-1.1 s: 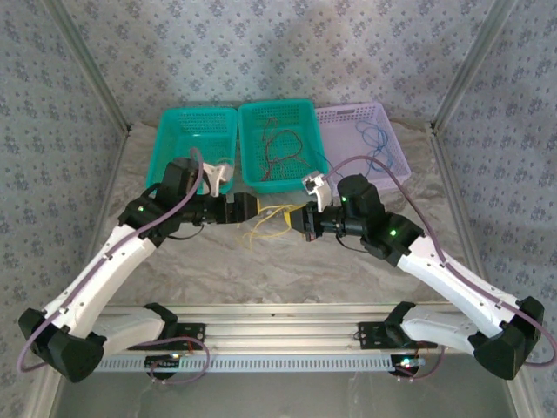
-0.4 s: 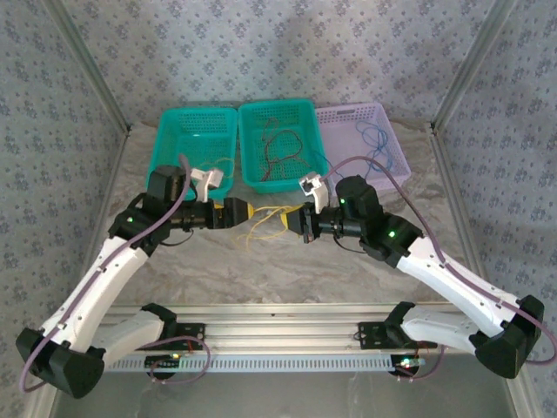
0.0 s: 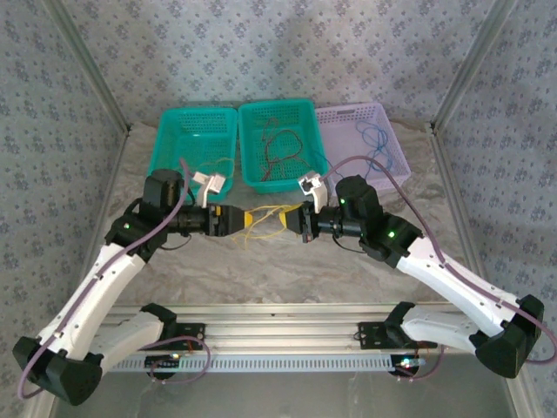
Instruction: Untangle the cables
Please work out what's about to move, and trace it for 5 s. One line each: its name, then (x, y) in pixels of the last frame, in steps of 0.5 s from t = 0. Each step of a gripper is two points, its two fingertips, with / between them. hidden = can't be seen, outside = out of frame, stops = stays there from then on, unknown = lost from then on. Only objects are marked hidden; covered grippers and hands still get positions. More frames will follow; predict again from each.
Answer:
yellow cable: (258, 219) (248, 224) (232, 222) (211, 191) (198, 181) (180, 169) (187, 159) (195, 157) (197, 159) stops
yellow cable: (270, 223) (266, 223) (262, 227) (247, 211) (247, 254) (248, 271) (248, 272) (249, 273) (251, 275) (252, 277) (240, 249)
robot's left gripper: (240, 218)/(251, 219) (246, 222)/(247, 223) (235, 213)/(235, 213) (213, 178)/(213, 178) (203, 170)/(203, 170) (175, 147)/(175, 147) (190, 135)/(190, 135) (199, 133)/(208, 131) (190, 120)/(218, 111) (158, 145)/(191, 133) (129, 207)/(164, 193)
robot's right gripper: (281, 216)/(281, 215) (278, 216)/(278, 216) (288, 212)/(292, 210) (286, 212)/(294, 208) (265, 221)/(276, 216) (259, 221)/(270, 214) (249, 236)/(262, 229) (238, 285)/(250, 270) (245, 295)/(256, 277) (258, 294)/(258, 294) (223, 234)/(223, 234)

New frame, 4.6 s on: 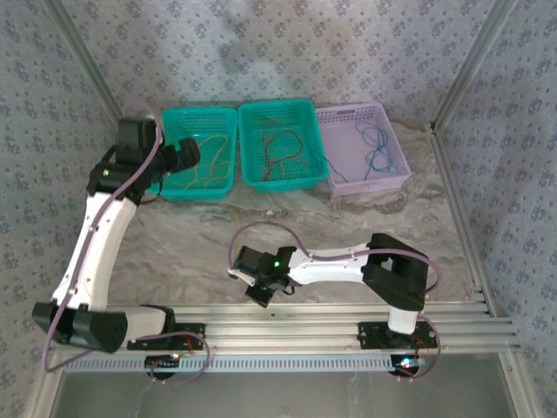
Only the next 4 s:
yellow cable: (252, 277) (237, 242) (221, 207) (205, 172) stops
robot's left gripper: (156, 160)/(190, 148) (127, 213)/(161, 198) (122, 217)/(157, 200) (121, 217)/(156, 200) (121, 217)/(156, 200) (123, 217)/(157, 200) (133, 222)/(166, 207) (138, 225)/(172, 214) (137, 217)/(170, 208)
robot's right gripper: (256, 292)/(256, 291) (216, 217)/(216, 217) (189, 162)/(189, 162) (208, 156)/(208, 156) (189, 182)/(204, 179) (197, 161)/(222, 144) (350, 183)/(384, 183) (384, 203)/(415, 210) (377, 199)/(407, 203)

